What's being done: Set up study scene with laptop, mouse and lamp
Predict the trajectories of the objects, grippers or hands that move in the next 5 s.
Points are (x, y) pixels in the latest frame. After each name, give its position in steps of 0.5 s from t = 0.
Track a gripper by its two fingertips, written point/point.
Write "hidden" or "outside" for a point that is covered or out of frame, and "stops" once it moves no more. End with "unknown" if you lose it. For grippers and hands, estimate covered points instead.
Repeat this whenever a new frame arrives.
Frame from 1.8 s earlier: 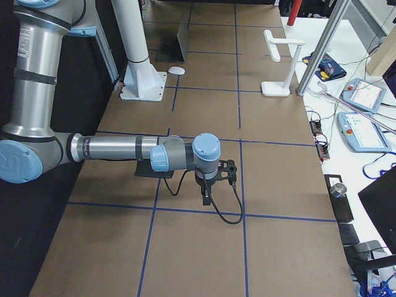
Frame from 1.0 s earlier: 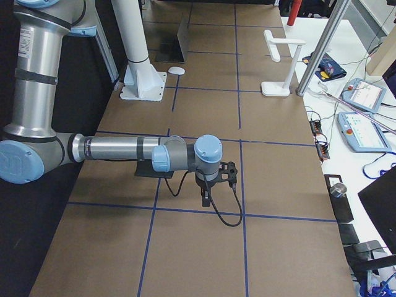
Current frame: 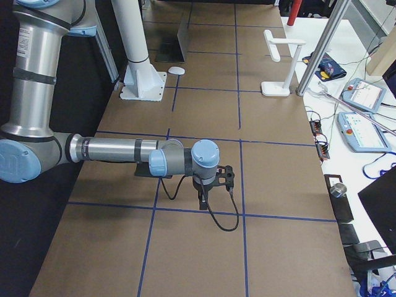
robot's left gripper: outside outside/(212, 2) outside/(206, 2) (197, 3)/(201, 7) (186, 8)/(194, 12) (181, 10)/(191, 13) (178, 15)/(189, 19) (174, 18)/(185, 22) (171, 21)/(183, 24) stops

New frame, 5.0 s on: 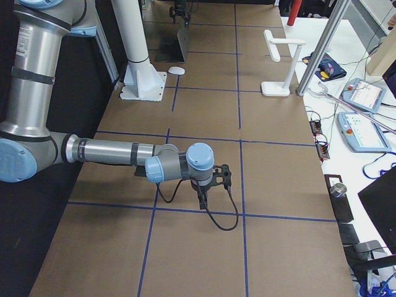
grey laptop: (174, 43) (179, 42) (184, 41) (189, 40) (203, 50) (217, 60) (223, 68) (227, 73) (230, 79) stops
robot's left gripper: (172, 24)/(183, 27) (177, 27)/(180, 28) (184, 23)/(185, 23) (195, 19)/(196, 19) (210, 28)/(211, 28) (225, 39)/(226, 38) (235, 50)/(235, 49) (241, 57)/(242, 57) (242, 59)/(243, 59) (239, 60)/(245, 58) (235, 54)/(247, 51)
robot's right gripper: (201, 184)/(203, 204) (201, 184)/(203, 204) (201, 183)/(203, 204) (199, 183)/(201, 204) (198, 185)/(200, 205) (197, 185)/(199, 205) (197, 184)/(198, 205) (195, 185)/(196, 206) (195, 185)/(196, 206) (195, 185)/(195, 206) (196, 178)/(196, 199)

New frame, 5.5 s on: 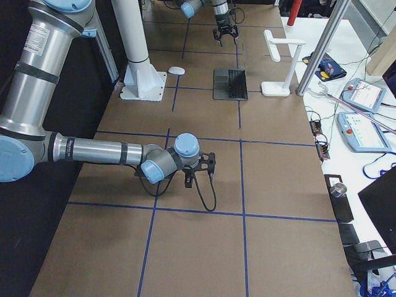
black mouse pad: (153, 168) (153, 168) (153, 168) (153, 168) (153, 168) (155, 162) (163, 152) (185, 136) (208, 120) (222, 112) (233, 110)
robot's left gripper: (223, 46)/(236, 44) (215, 42)/(228, 41) (211, 44)/(223, 43) (210, 43)/(222, 43) (210, 42)/(222, 42) (210, 43)/(222, 42) (209, 41)/(221, 40) (205, 35)/(216, 35) (200, 32)/(210, 34) (197, 31)/(207, 33) (194, 33)/(203, 36)
robot's right gripper: (194, 165)/(192, 184) (181, 164)/(176, 181) (171, 166)/(166, 182) (166, 168)/(161, 183) (164, 170)/(161, 180) (164, 170)/(164, 171) (170, 154)/(170, 154) (193, 135)/(193, 135) (220, 119)/(220, 119) (239, 115)/(239, 115) (241, 113)/(240, 115)

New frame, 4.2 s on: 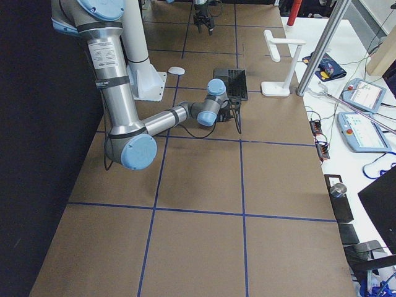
black mouse pad: (216, 114) (226, 112) (233, 110) stops
robot's left gripper: (198, 31)/(208, 34) (197, 31)/(206, 33) (190, 35)/(198, 40) (181, 42)/(183, 50) (179, 51)/(176, 59) (179, 62)/(173, 69) (179, 64)/(172, 71) (179, 64)/(173, 71) (179, 65)/(173, 72) (179, 67)/(173, 74) (177, 69)/(174, 74)
robot's right gripper: (230, 116)/(230, 117) (241, 114)/(241, 114) (241, 108)/(239, 114) (235, 102)/(232, 116) (225, 103)/(222, 119) (219, 108)/(215, 124) stops

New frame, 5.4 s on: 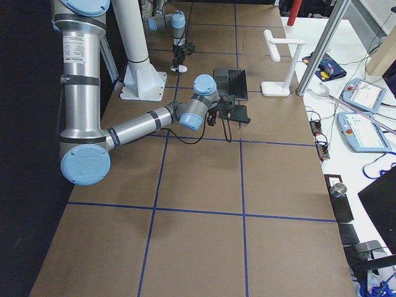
white computer mouse: (179, 69) (190, 73) (204, 82) (217, 91) (226, 98) (236, 106) (235, 107) (234, 109) (233, 110) stops
robot's left gripper: (179, 67)/(176, 72) (189, 68)/(186, 72) (203, 79)/(201, 83) (221, 95)/(220, 100) (230, 102)/(230, 107) (235, 103)/(236, 109) (236, 105)/(237, 111) (234, 107)/(234, 113) (233, 108)/(233, 114) (234, 107)/(234, 113) (235, 104)/(235, 112)
robot's right gripper: (218, 106)/(214, 122) (217, 109)/(212, 125) (215, 115)/(211, 131) (214, 120)/(209, 137) stops

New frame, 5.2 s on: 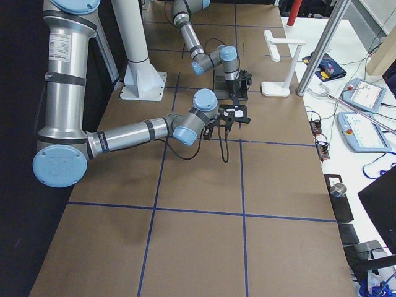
robot's left gripper: (236, 102)/(236, 110) (230, 94)/(230, 101) (223, 80)/(222, 87) (221, 66)/(219, 72) (223, 47)/(221, 53) (229, 25)/(225, 31) (236, 4)/(231, 11) outside/(225, 1) outside outside outside
robot's right gripper: (215, 119)/(210, 136) (215, 118)/(210, 135) (213, 118)/(208, 136) (211, 123)/(205, 140) (204, 136)/(199, 154) (194, 159)/(193, 178) (197, 172)/(198, 193) (208, 170)/(210, 191) (208, 175)/(209, 197) (205, 177)/(207, 199) (210, 180)/(212, 201)

